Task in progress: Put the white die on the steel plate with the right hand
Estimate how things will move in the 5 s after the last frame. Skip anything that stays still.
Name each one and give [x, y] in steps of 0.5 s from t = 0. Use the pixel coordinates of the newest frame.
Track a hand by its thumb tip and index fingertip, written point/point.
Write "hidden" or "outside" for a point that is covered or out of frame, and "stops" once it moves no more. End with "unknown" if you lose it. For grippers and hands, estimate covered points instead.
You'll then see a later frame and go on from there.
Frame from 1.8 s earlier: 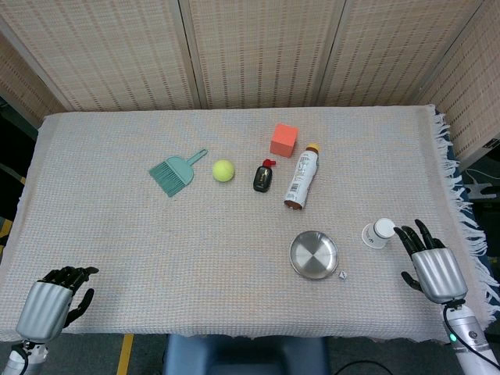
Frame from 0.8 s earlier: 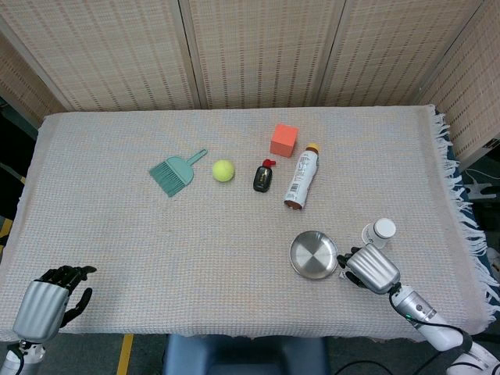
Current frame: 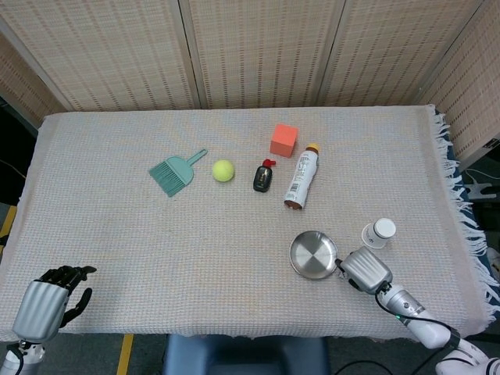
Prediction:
white die: [343, 275] [343, 275] [343, 275] [342, 276] [343, 277] [333, 269] [311, 259] [299, 253] [307, 250] stops
right robot hand: [348, 279]/[337, 265] [347, 280]/[337, 266] [346, 276]/[337, 261] [344, 279]/[335, 265] [345, 280]/[336, 267] [336, 272]/[328, 258] [336, 260]/[322, 237] [352, 251]/[335, 219] [373, 246]/[358, 215] [381, 244]/[368, 219] [386, 242]/[373, 219]

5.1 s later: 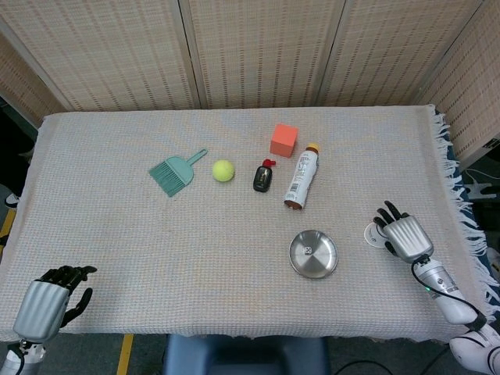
round steel plate: [313, 254] [313, 254] [313, 254] [313, 254] [312, 254] [312, 253] [310, 256] [307, 262] [313, 261] [313, 268] [318, 264]
white paper cup: [380, 233] [362, 233] [323, 245] [307, 253] [302, 248] [305, 244] [304, 249] [303, 254] [309, 252] [310, 257] [313, 254]
right robot hand: [386, 243]/[373, 220] [369, 242]/[359, 220] [332, 252]/[323, 230] [314, 260]/[303, 238] [307, 255]/[295, 236] [309, 250]/[296, 232] [308, 256]/[294, 238] [306, 260]/[293, 242] [311, 258]/[296, 241] [314, 263]/[298, 246] [317, 261]/[303, 243]

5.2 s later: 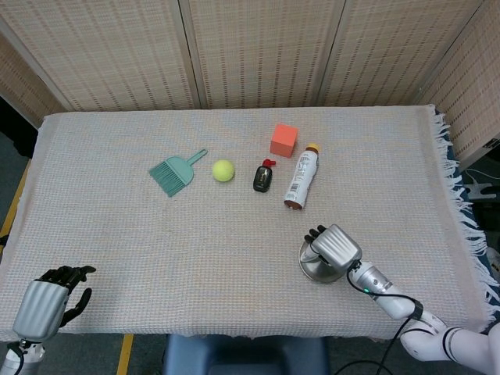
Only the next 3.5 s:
white paper cup: [316, 249] [317, 255] [319, 254] [320, 256] [336, 241] [370, 236] [372, 241] [373, 241]
right robot hand: [320, 256]/[305, 238] [322, 262]/[307, 243] [323, 260]/[309, 241] [324, 262]/[310, 243] [341, 248]/[329, 228] [375, 244]/[368, 223] [376, 249]/[369, 227] [382, 262]/[367, 216]

